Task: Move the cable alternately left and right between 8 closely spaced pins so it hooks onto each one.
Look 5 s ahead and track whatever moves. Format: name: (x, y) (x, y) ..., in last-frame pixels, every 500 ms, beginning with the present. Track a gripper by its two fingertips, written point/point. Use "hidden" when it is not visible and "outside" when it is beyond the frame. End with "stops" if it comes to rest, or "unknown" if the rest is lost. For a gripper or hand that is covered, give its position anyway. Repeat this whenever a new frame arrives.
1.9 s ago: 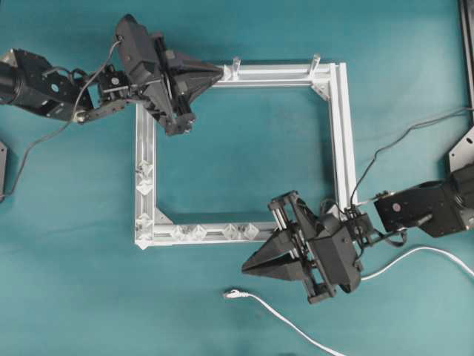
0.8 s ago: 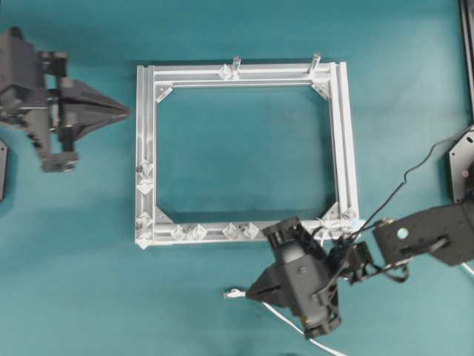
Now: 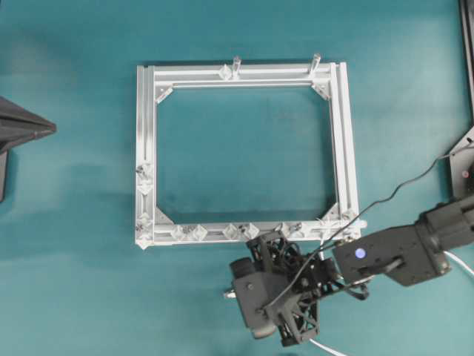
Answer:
white cable: (378, 300) (378, 300) (378, 300) (379, 301) (383, 302) (387, 303) (391, 297) (391, 292) (392, 288) (392, 288) (389, 284)
robot's right gripper: (251, 320)/(245, 294) (248, 310)/(242, 285) (243, 302)/(242, 293) (242, 303)/(241, 296) (275, 331)/(274, 323) (289, 289)/(292, 282) (318, 268)/(323, 262) (318, 248)/(323, 243) (325, 232)/(331, 228) (326, 232)/(332, 228) (320, 216)/(326, 212)

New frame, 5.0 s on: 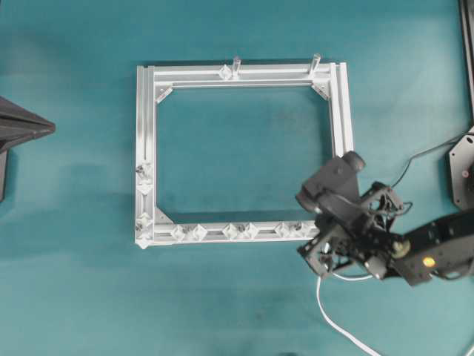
white cable: (390, 284) (384, 279) (378, 274) (376, 274) (375, 274) (377, 276) (378, 277) (378, 278) (376, 278) (369, 272) (362, 266)
robot's right gripper: (320, 216)/(326, 213) (305, 192)/(310, 187) (283, 191)/(287, 185) (264, 203)/(268, 197) (260, 218)/(264, 212) (265, 231)/(269, 225) (267, 235)/(271, 229) (267, 236)/(270, 230) (261, 258)/(264, 252) (224, 277)/(228, 271) (213, 272)/(217, 266)

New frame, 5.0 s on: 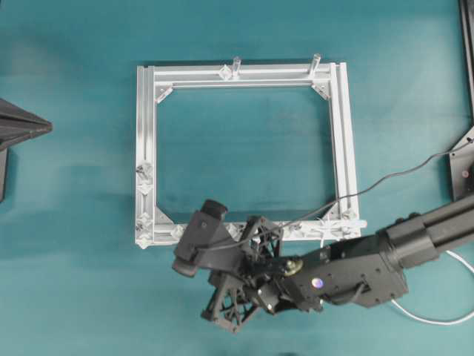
white cable: (362, 266) (361, 265) (360, 264) (359, 263) (359, 261) (356, 254) (354, 251) (349, 254) (343, 256) (340, 257) (337, 257)
robot's right gripper: (214, 274)/(218, 267) (208, 255)/(213, 249) (207, 246)/(211, 241) (208, 243)/(212, 238) (212, 235)/(216, 229) (206, 194)/(210, 188) (194, 188)/(199, 182) (162, 200)/(166, 194) (165, 233)/(169, 227) (161, 241)/(165, 235) (165, 254)/(169, 248)

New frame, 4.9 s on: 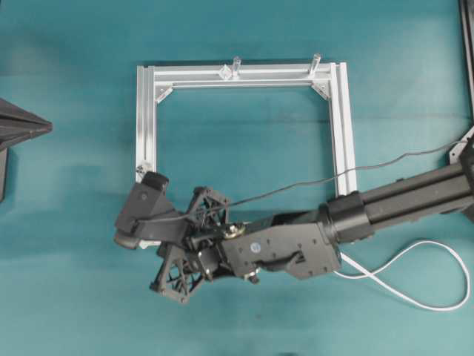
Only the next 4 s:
white cable: (339, 257) (325, 256) (311, 254) (302, 251) (300, 247) (299, 246) (299, 244) stops
robot's right gripper: (164, 248)/(168, 241) (147, 280)/(150, 273) (115, 290)/(119, 283) (98, 263)/(102, 256) (95, 231)/(99, 225) (95, 233)/(99, 227) (99, 205)/(104, 200) (114, 198)/(119, 193) unknown

